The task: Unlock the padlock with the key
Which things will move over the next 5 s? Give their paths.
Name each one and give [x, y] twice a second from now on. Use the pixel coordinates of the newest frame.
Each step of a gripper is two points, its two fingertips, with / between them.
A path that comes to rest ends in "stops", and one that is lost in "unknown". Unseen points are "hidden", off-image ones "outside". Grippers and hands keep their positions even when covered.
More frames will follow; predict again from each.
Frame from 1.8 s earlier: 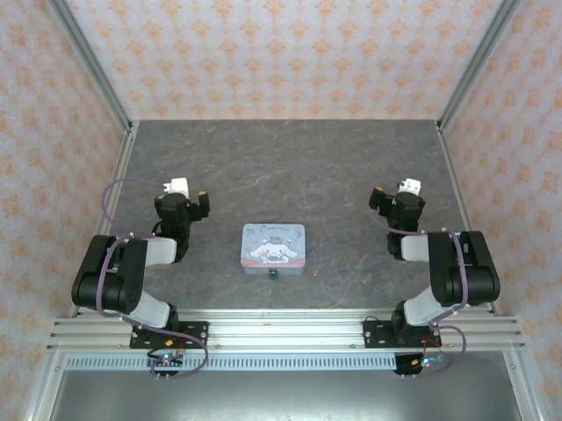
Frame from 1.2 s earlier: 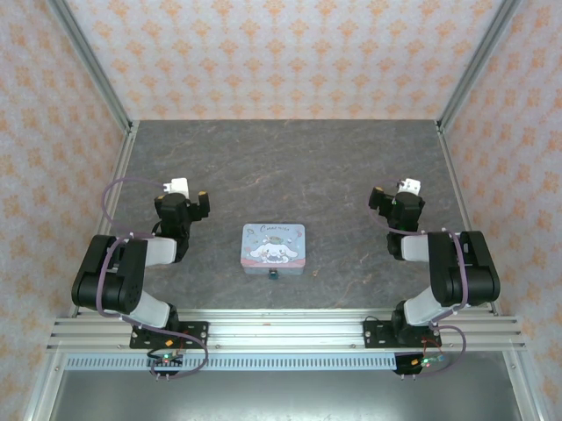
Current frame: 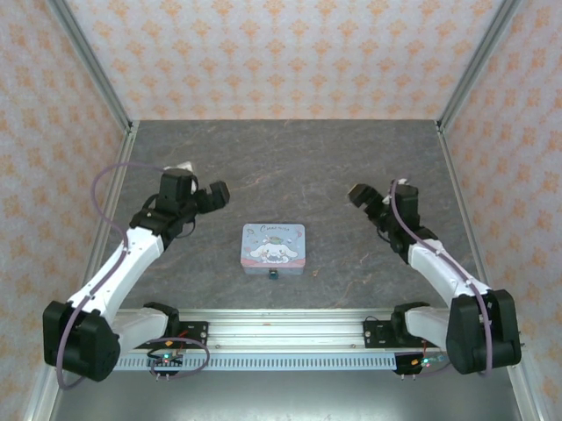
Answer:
blue cartoon tin box: [273, 248] [273, 248] [273, 248] [278, 234] [283, 219] [286, 208] stops
small teal padlock: [273, 275] [273, 275] [273, 275] [277, 259] [282, 244] [285, 232] stops
robot's left gripper: [192, 198]/[221, 189] [220, 243]/[245, 233] [240, 248]/[261, 241] [250, 232]/[273, 225] [258, 206]/[281, 198] [246, 204]/[271, 192] [227, 220]/[250, 206] [234, 232]/[257, 219] [240, 232]/[262, 220] stops
robot's right gripper: [355, 191]/[372, 207] [306, 232]/[322, 241] [302, 240]/[311, 246] [304, 224]/[309, 227] [310, 198]/[314, 202] [308, 189]/[329, 207] [317, 240]/[331, 249] [321, 262]/[333, 270] [313, 264]/[324, 272] [313, 268]/[322, 274] [318, 272]/[319, 272]

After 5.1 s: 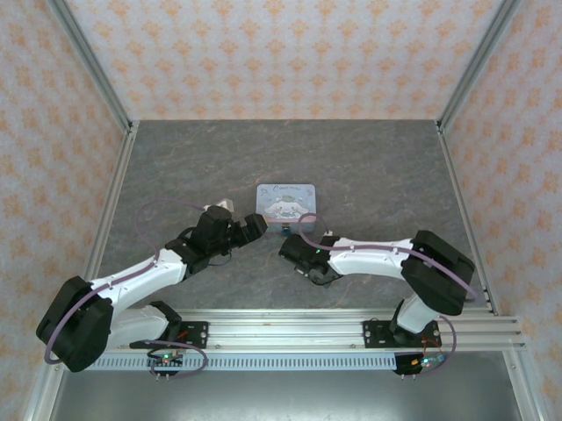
robot's left gripper: [241, 235]/[264, 223] [243, 237]/[266, 223] [270, 233]/[284, 218] [271, 224]/[281, 207] [262, 233]/[275, 216] stops
robot's right gripper: [315, 270]/[315, 270] [319, 252]/[319, 252] [311, 231]/[311, 231] [304, 227]/[304, 227] [314, 261]/[314, 261] [305, 260]/[315, 264] [297, 264]/[315, 263] [305, 273]/[321, 270] [309, 272]/[320, 270] [302, 269]/[318, 266] [304, 266]/[316, 265]

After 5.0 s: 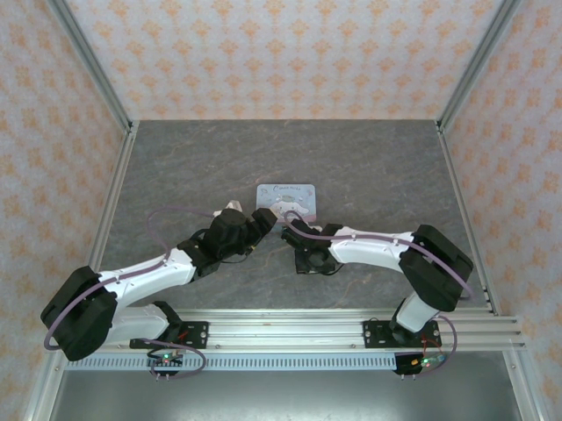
robot's left gripper: [260, 234]/[275, 217] [260, 235]/[275, 218] [260, 234]/[274, 218] [258, 234]/[274, 217] [258, 235]/[275, 219] [259, 236]/[275, 220] [259, 236]/[275, 220] [254, 231]/[269, 214] [247, 227]/[261, 209] [247, 228]/[261, 210] [247, 231]/[262, 214]

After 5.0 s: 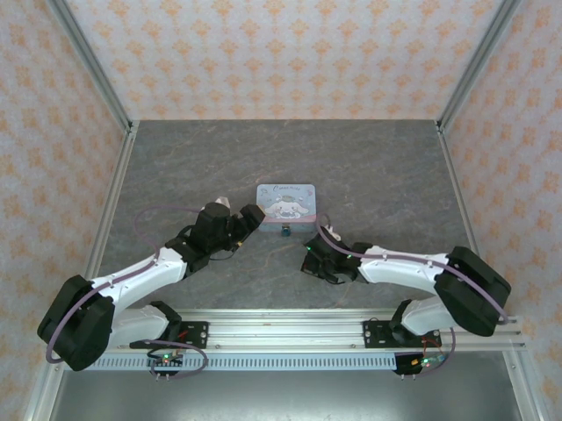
robot's left gripper: [247, 231]/[262, 214] [253, 235]/[269, 220] [267, 230]/[281, 217] [287, 230]/[295, 224] [296, 231]/[303, 226] [298, 232]/[304, 228] [300, 233]/[303, 231] [301, 231]/[301, 231] [301, 214]/[301, 214] [301, 204]/[301, 204] [299, 202]/[299, 202]
robot's right gripper: [309, 265]/[309, 265] [311, 261]/[311, 261] [309, 252]/[309, 252] [303, 245]/[303, 245] [302, 244]/[302, 244] [302, 244]/[302, 244] [302, 243]/[302, 243] [306, 233]/[316, 238] [313, 217]/[319, 224] [303, 209]/[307, 215] [300, 209]/[303, 214]

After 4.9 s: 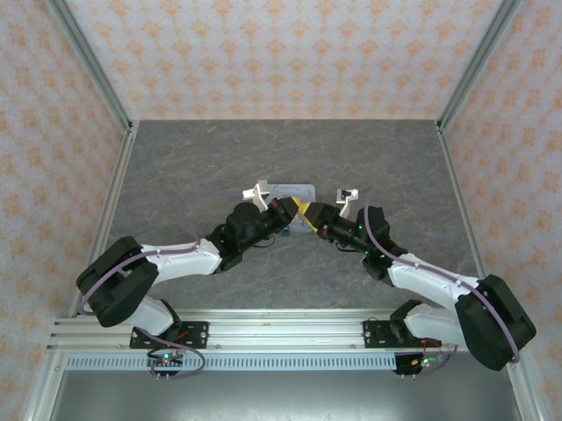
small metal key: hidden hidden hidden hidden hidden hidden [301, 215] [301, 216] [302, 217] [306, 219] [299, 232]
robot's left gripper: [300, 201]/[300, 201] [298, 201]/[298, 201] [296, 202]/[296, 202] [296, 202]/[296, 202] [297, 202]/[297, 202] [298, 200]/[298, 200] [299, 200]/[299, 200] [302, 201]/[302, 201] [304, 201]/[304, 201] [285, 197]/[293, 186] [288, 219]/[296, 211]
robot's right gripper: [301, 208]/[304, 214] [300, 209]/[302, 213] [298, 209]/[300, 214] [297, 209]/[301, 216] [299, 211]/[301, 215] [302, 220]/[304, 224] [308, 214]/[311, 218] [304, 212]/[306, 216] [304, 214]/[304, 214] [312, 219]/[312, 219] [305, 227]/[305, 227]

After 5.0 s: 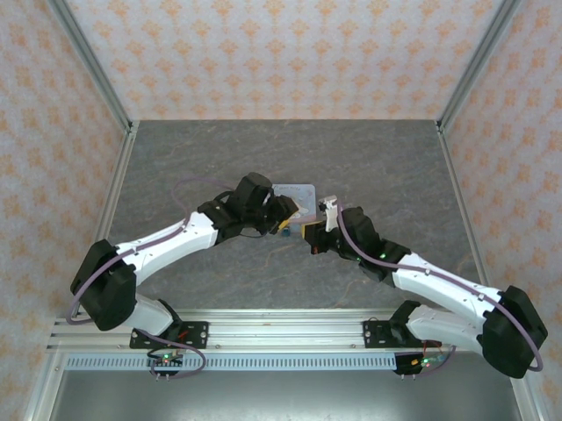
small metal key: [299, 232] [299, 228] [299, 228] [297, 224] [294, 214] [289, 206] [283, 200] [284, 197] hidden hidden [299, 201]
robot's left gripper: [289, 219]/[296, 211] [294, 223]/[301, 215] [301, 220]/[305, 215] [304, 218]/[304, 218] [301, 213]/[301, 213] [287, 195]/[287, 195] [278, 186]/[278, 186] [281, 186]/[281, 186] [282, 187]/[282, 187] [281, 189]/[282, 188] [262, 191]/[270, 181]
robot's right gripper: [305, 227]/[305, 227] [304, 222]/[304, 222] [302, 224]/[302, 224] [303, 223]/[303, 223] [322, 210]/[333, 212] [311, 200]/[313, 210] [300, 195]/[297, 210] [288, 187]/[284, 202] [288, 191]/[287, 195] [289, 195]/[289, 195] [308, 197]/[308, 197]

